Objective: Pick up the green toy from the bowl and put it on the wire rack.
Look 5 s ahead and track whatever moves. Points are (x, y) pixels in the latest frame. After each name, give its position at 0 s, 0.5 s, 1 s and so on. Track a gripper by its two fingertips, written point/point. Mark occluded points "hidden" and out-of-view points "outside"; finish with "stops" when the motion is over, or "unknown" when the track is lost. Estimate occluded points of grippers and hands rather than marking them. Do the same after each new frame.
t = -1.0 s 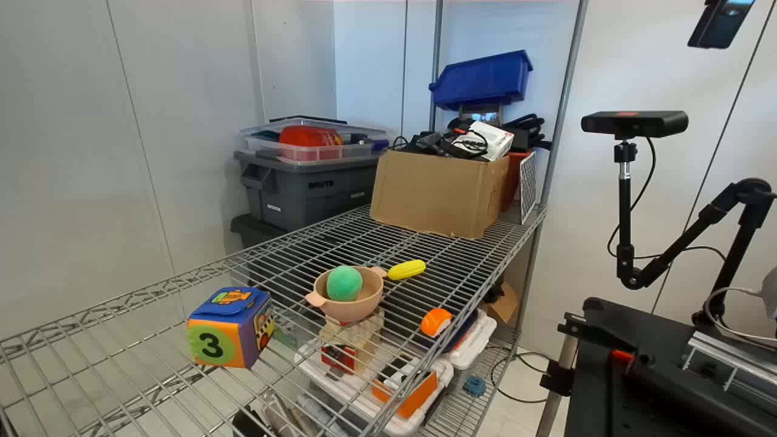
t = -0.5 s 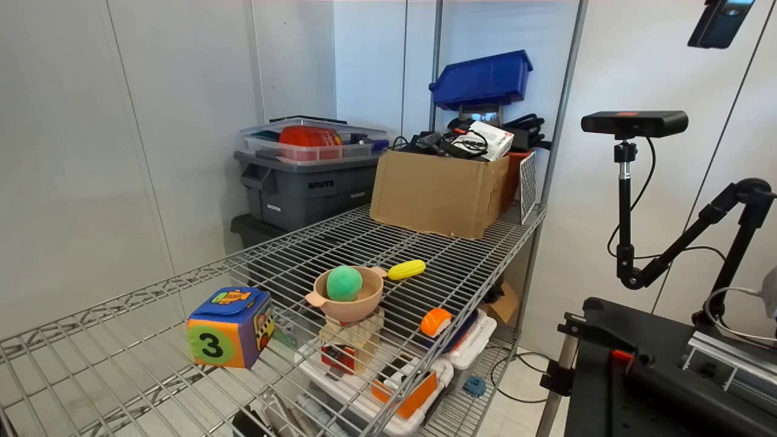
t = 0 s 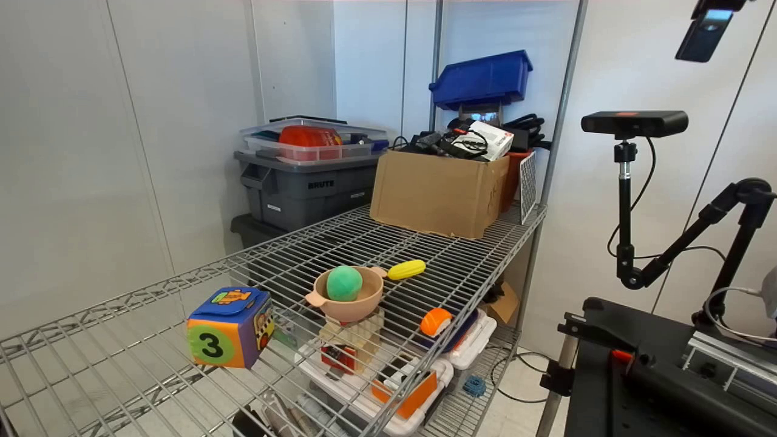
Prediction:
green soft ball: (344, 284) (344, 284) (344, 284) (344, 284) (344, 284) (344, 284) (346, 283) (344, 282) (349, 266) (365, 220) (381, 216)
gripper: (686, 59)/(693, 61) (596, 112)/(580, 116) (506, 168)/(472, 178) (456, 196)/(415, 203) (409, 226)/(364, 236) (379, 250)/(334, 261) (370, 274)/(327, 286) (353, 278)/(333, 283) (355, 273)/(346, 276) (368, 212)/(359, 213) (387, 216)/(378, 217)

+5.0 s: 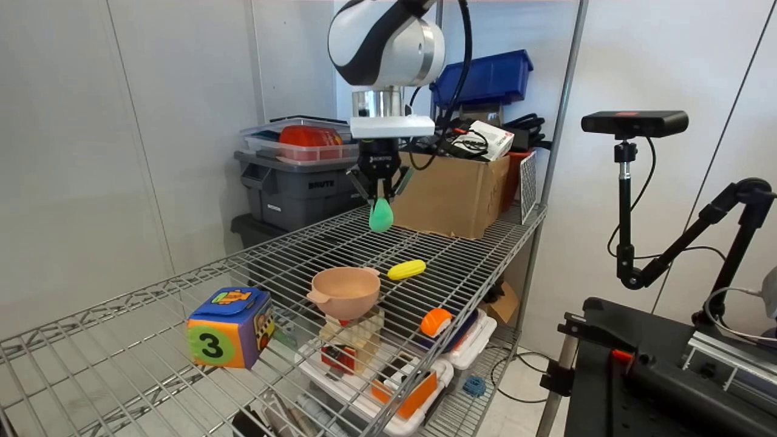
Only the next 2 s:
green soft ball: (381, 216) (372, 236) (369, 245) (381, 262) (381, 262)
gripper: (387, 216)/(378, 217) (383, 244)/(374, 245) (378, 242)/(367, 242) (400, 246)/(369, 251) (402, 241)/(364, 246)

